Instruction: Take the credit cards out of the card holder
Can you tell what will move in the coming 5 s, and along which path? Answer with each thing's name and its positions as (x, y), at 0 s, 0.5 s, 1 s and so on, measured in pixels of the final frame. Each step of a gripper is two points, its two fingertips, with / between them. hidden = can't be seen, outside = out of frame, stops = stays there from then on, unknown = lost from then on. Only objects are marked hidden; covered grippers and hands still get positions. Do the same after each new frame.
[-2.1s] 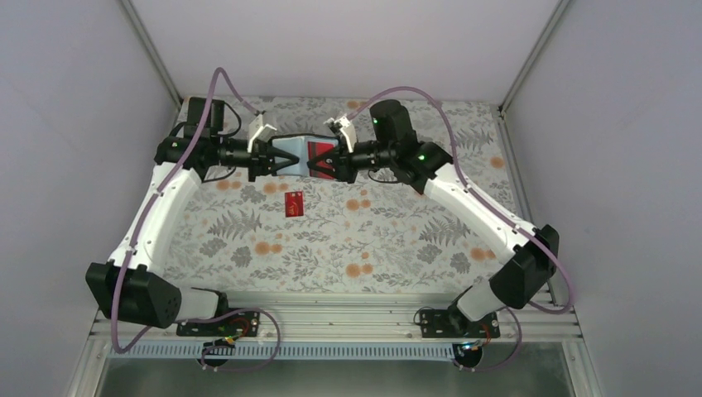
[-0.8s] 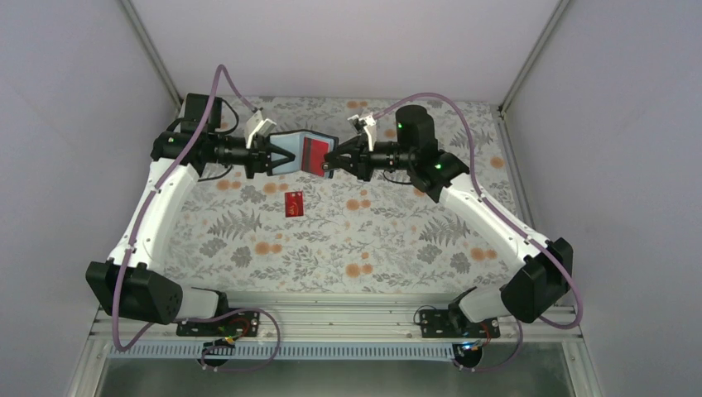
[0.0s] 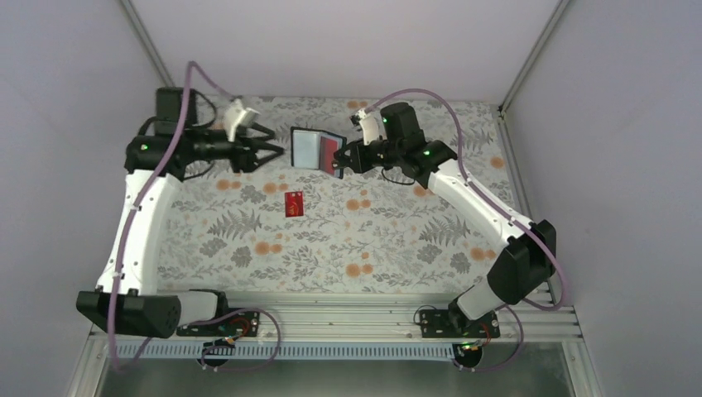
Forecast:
black card holder with blue sleeves: (318, 151) (314, 154) (314, 154) (315, 154) (318, 155) (318, 158) (317, 159) (320, 158) (320, 160) (356, 148) (380, 140)
red credit card with dark stripe: (329, 155) (321, 157) (321, 158) (324, 159) (325, 160) (323, 163) (316, 164) (317, 163) (318, 167) (302, 168) hidden
robot's left gripper: (274, 134)/(282, 149) (311, 158)/(313, 163) (310, 150)/(312, 156) (315, 153)/(317, 158) (317, 158)/(317, 158) (311, 160)/(311, 160) (304, 159)/(304, 159) (304, 156)/(304, 161) (311, 161)/(311, 162) (280, 144)/(280, 144) (291, 171)/(291, 171)
robot's right gripper: (336, 154)/(338, 154) (330, 157)/(331, 156) (331, 157)/(332, 156) (332, 160)/(333, 158) (332, 168)/(335, 162) (336, 173)/(337, 171) (338, 173)/(339, 171) (339, 174)/(339, 172) (339, 175)/(340, 173) (388, 145)/(390, 145) (389, 154)/(390, 154)

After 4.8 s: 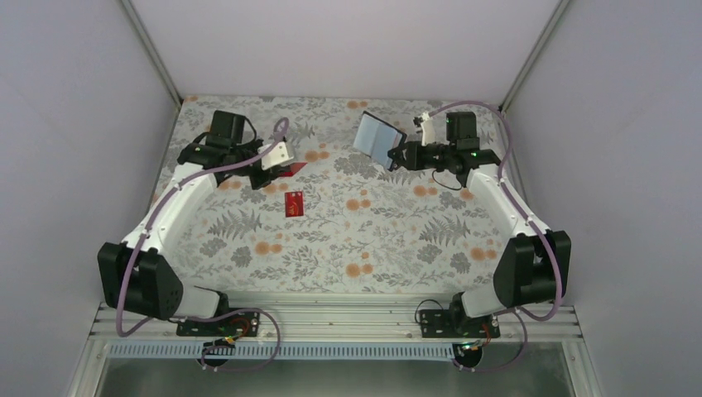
black card holder with blue sleeves: (380, 140) (378, 140) (374, 139) (373, 139) (372, 139) (372, 138) (367, 141) (343, 150) (321, 162) stops
red credit card with dark stripe: (292, 169) hidden (295, 201) stops
robot's left gripper: (289, 168)/(289, 168) (289, 181)/(289, 181) (296, 198)/(296, 198) (294, 189)/(294, 189) (295, 194)/(295, 195) (294, 197)/(289, 205) (295, 157)/(280, 181) (280, 122)/(293, 158) (301, 153)/(306, 171) (303, 166)/(303, 166) (302, 167)/(302, 168)
robot's right gripper: (389, 154)/(391, 153) (388, 155)/(389, 155) (387, 154)/(388, 153) (386, 154)/(387, 154) (386, 154)/(387, 154) (386, 154)/(388, 153) (382, 157)/(383, 156) (361, 165)/(361, 164) (342, 175)/(343, 173) (342, 171)/(346, 162) (346, 179)/(350, 162)

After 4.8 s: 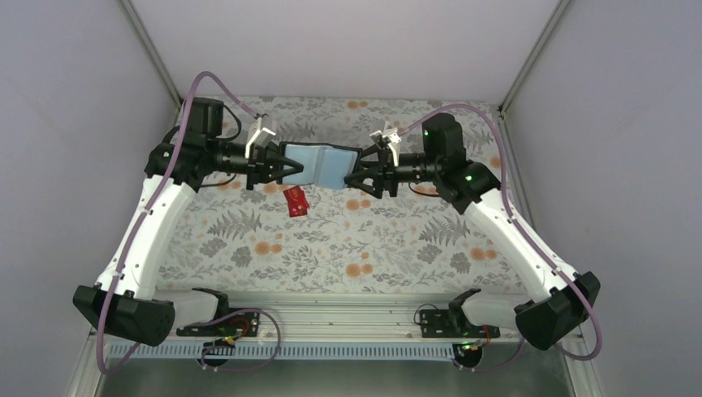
robot's left gripper: (302, 166)/(302, 166) (302, 171)/(302, 172) (303, 171)/(303, 171) (305, 154)/(306, 182) (311, 160)/(312, 164) stops
robot's right gripper: (345, 180)/(350, 162) (347, 174)/(351, 164) (327, 182)/(329, 173) (321, 167)/(322, 165) (319, 164)/(322, 159) (344, 170)/(353, 152) (348, 174)/(355, 157) (347, 173)/(349, 165) (344, 162)/(347, 156) (332, 171)/(338, 160) (343, 178)/(351, 162)

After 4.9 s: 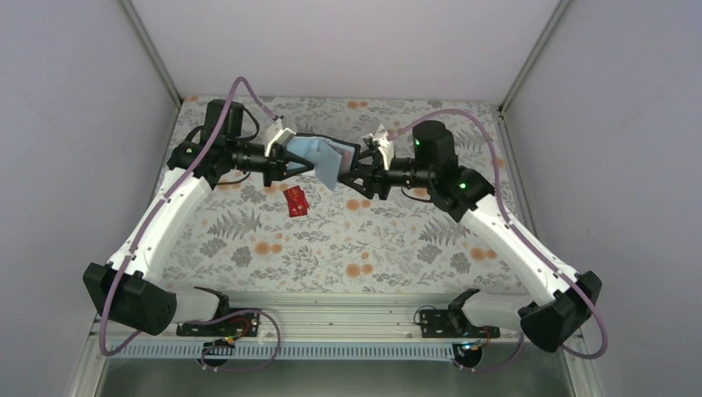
robot's left gripper: (313, 164)/(313, 165) (314, 166)/(314, 166) (313, 167)/(314, 168) (313, 157)/(317, 184) (317, 161)/(320, 173) (320, 174)/(320, 176) (319, 177)/(319, 179) (320, 178)/(319, 179) (319, 179)/(319, 181) (321, 179)/(319, 189) (303, 135)/(319, 165)
robot's right gripper: (339, 177)/(347, 163) (345, 171)/(349, 163) (338, 166)/(340, 163) (332, 167)/(333, 164) (329, 165)/(330, 162) (337, 175)/(343, 160) (342, 174)/(348, 158) (341, 170)/(344, 163) (337, 170)/(341, 161) (325, 171)/(327, 167) (348, 142)/(351, 141)

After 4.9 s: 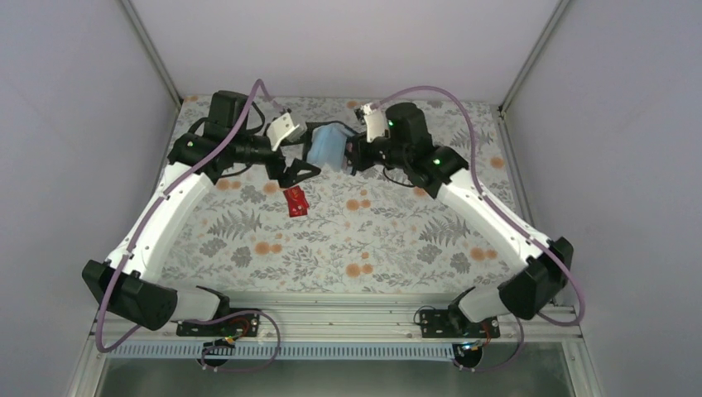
black card holder with blue sleeves: (328, 147) (322, 156) (315, 164) (313, 176) (314, 179) (315, 176) (316, 171) (317, 169) stops
robot's left gripper: (308, 140)/(320, 171) (301, 144)/(319, 169) (288, 143)/(308, 166) (307, 158)/(310, 186) (307, 182)/(307, 183) (307, 178)/(307, 178) (308, 171)/(308, 172) stops
robot's right gripper: (338, 144)/(340, 144) (351, 168)/(353, 168) (322, 164)/(324, 163) (322, 180)/(323, 178) (328, 190)/(334, 169) (346, 189)/(354, 163) (348, 181)/(354, 162) (358, 204)/(359, 174) (353, 197)/(355, 168) (339, 195)/(341, 174) (351, 195)/(356, 170)

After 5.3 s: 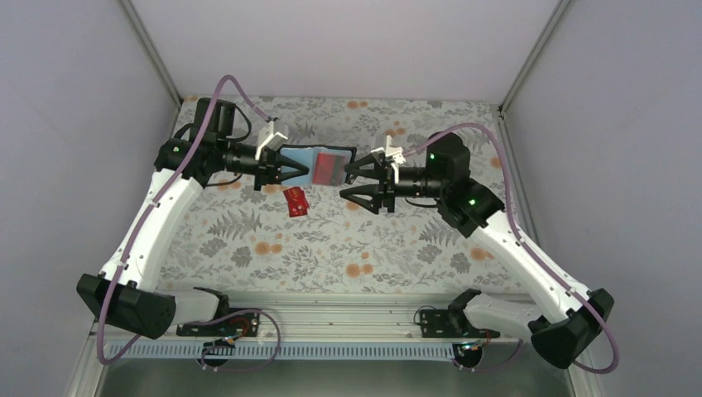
robot's left gripper: (308, 168)/(308, 169) (308, 168)/(308, 169) (308, 169)/(308, 169) (308, 165)/(308, 166) (309, 166)/(309, 167) (312, 168)/(312, 169) (310, 168)/(310, 169) (308, 173)/(308, 174) (309, 174)/(308, 175) (309, 170)/(307, 182) (310, 172)/(298, 203)
robot's right gripper: (340, 193)/(344, 170) (337, 187)/(344, 163) (336, 190)/(342, 165) (316, 210)/(313, 186) (291, 198)/(291, 173) (309, 214)/(304, 178) (311, 187)/(314, 177) (315, 185)/(318, 173) (308, 188)/(308, 185) (314, 180)/(314, 179) (322, 177)/(322, 176)

